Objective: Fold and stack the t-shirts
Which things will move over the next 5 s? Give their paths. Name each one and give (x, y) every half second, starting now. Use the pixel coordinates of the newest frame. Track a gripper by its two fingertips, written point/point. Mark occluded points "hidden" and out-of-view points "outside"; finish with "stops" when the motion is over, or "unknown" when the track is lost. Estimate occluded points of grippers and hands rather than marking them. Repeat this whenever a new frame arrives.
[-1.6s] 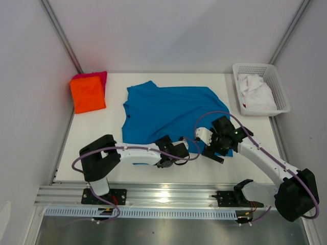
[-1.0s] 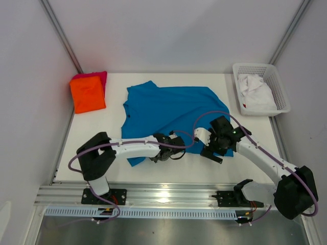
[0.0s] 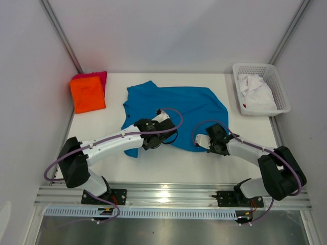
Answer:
blue t-shirt: (172, 118) (171, 116) (169, 113) (168, 111) (166, 109) (165, 106) (163, 104) (161, 102) (161, 95) (161, 86) (161, 96)
robot's left gripper: (138, 134)/(138, 134) (137, 130)/(137, 130) (118, 100)/(118, 100) (106, 78)/(106, 78) (115, 82)/(115, 82) (94, 74)/(94, 74) (96, 65)/(96, 65) (71, 72)/(71, 72) (80, 48)/(80, 48) (90, 57)/(90, 57) (45, 86)/(45, 86)
robot's right gripper: (223, 148)/(223, 147) (222, 137)/(222, 137) (231, 112)/(231, 112) (231, 95)/(231, 95) (214, 89)/(214, 89) (246, 60)/(246, 60) (248, 46)/(248, 46) (245, 65)/(245, 65) (250, 53)/(250, 53) (245, 55)/(245, 55) (266, 31)/(266, 31)

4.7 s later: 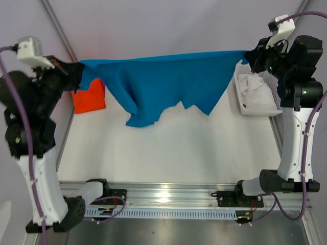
blue t-shirt: (161, 83) (161, 103) (162, 114) (167, 102) (169, 95) (170, 96) (170, 96) (170, 97) (171, 98) stops
robot's left gripper: (81, 62)/(81, 62) (34, 90)/(34, 90) (75, 47)/(75, 47) (113, 77)/(113, 77) (112, 34)/(112, 34) (103, 53)/(103, 53) (70, 76)/(70, 76) (119, 52)/(119, 52) (127, 73)/(127, 73) (126, 74)/(126, 74) (120, 69)/(120, 69)
robot's right gripper: (247, 53)/(247, 53) (279, 24)/(279, 24) (253, 47)/(253, 47) (227, 88)/(227, 88) (242, 50)/(242, 50) (260, 40)/(260, 40) (262, 50)/(262, 50) (241, 73)/(241, 73) (226, 92)/(226, 92) (223, 87)/(223, 87) (219, 85)/(219, 85)

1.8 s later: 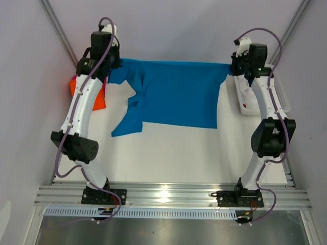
blue t-shirt: (169, 94) (169, 95) (170, 96) (170, 97) (170, 98) (171, 99) (171, 99) (171, 100) (172, 101) stops
robot's left gripper: (115, 60)/(115, 60) (95, 27)/(95, 27) (84, 72)/(84, 72) (97, 55)/(97, 55) (128, 73)/(128, 73) (126, 71)/(126, 71) (124, 70)/(124, 70) (120, 71)/(121, 71) (103, 75)/(121, 73) (109, 108)/(126, 110) (109, 120)/(126, 122)
robot's right gripper: (232, 68)/(232, 68) (259, 30)/(259, 30) (256, 55)/(256, 55) (258, 55)/(258, 55) (228, 94)/(228, 94) (224, 86)/(224, 86) (222, 86)/(222, 86) (219, 85)/(219, 85) (220, 81)/(236, 78) (212, 86)/(226, 83) (208, 95)/(219, 91)

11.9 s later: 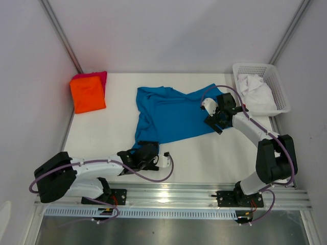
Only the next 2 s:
robot's left gripper: (146, 143)/(146, 159) (145, 135)/(145, 150) (141, 140)/(141, 140) (135, 121)/(135, 121) (134, 123)/(134, 123)
robot's right gripper: (218, 129)/(226, 118) (218, 128)/(227, 117) (219, 128)/(228, 117) (216, 154)/(219, 140) (215, 132)/(217, 117)

